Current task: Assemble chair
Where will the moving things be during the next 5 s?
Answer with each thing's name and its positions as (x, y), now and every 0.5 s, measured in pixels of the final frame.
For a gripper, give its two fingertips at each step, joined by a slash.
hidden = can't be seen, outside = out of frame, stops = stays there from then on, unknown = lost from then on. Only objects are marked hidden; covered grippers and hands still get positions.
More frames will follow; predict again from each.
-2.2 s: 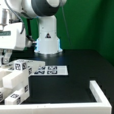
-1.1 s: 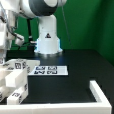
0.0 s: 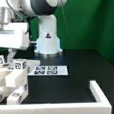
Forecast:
white robot gripper: (9, 63)/(0, 60) (15, 54)/(0, 53) (18, 54)/(0, 54) (17, 49)/(0, 51) (10, 48)/(0, 50) (9, 53)/(0, 54) (10, 57)/(0, 58) (10, 58)/(0, 59) (8, 59)/(0, 60) (6, 60)/(0, 60) (4, 61)/(0, 60)

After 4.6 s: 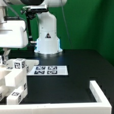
white chair assembly: (13, 79) (13, 79) (12, 79) (12, 79) (12, 79) (11, 79) (11, 79) (11, 79) stops
white robot gripper: (5, 60)/(0, 60) (4, 61)/(0, 60) (0, 62)/(0, 59) (1, 62)/(0, 60) (1, 62)/(0, 60) (2, 62)/(0, 60) (5, 63)/(0, 61) (6, 63)/(0, 62) (3, 63)/(0, 62) (1, 63)/(0, 62) (0, 63)/(0, 62)

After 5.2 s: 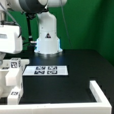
white robot gripper: (0, 64)/(0, 62) (0, 66)/(0, 63) outside outside outside outside (5, 58)/(0, 57) (6, 59)/(0, 59) (6, 60)/(0, 59) (6, 60)/(0, 60) (4, 61)/(0, 61)

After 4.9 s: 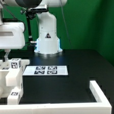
white chair assembly: (11, 79) (11, 79) (10, 79) (10, 79) (10, 79) (11, 79) (11, 79) (11, 79) (10, 79) (9, 80) (9, 81)
white robot gripper: (4, 61)/(0, 61) (0, 61)/(0, 61) outside outside (0, 64)/(0, 61) (0, 64)/(0, 61) (1, 63)/(0, 61) (1, 61)/(0, 61) (0, 61)/(0, 61) outside outside

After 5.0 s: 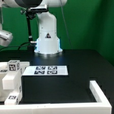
white robot gripper: outside outside outside outside outside (0, 59)/(0, 55) (2, 61)/(1, 57) (5, 67)/(3, 62) (5, 71)/(3, 66) (5, 73)/(3, 69) (5, 74)/(2, 71)

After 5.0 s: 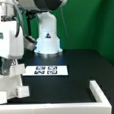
white chair assembly: (10, 83) (10, 84) (9, 83) (9, 78) (9, 78) (9, 78) (9, 78) (9, 78) (9, 78) (7, 79) (7, 80)
white robot gripper: (5, 74)/(2, 71) (5, 76)/(1, 73) (2, 77)/(0, 73) (1, 73)/(0, 70) (0, 72)/(0, 68) (0, 65)/(0, 61) (3, 63)/(0, 60) (4, 61)/(0, 58) (4, 64)/(0, 62) (6, 70)/(0, 67) (8, 65)/(1, 63)

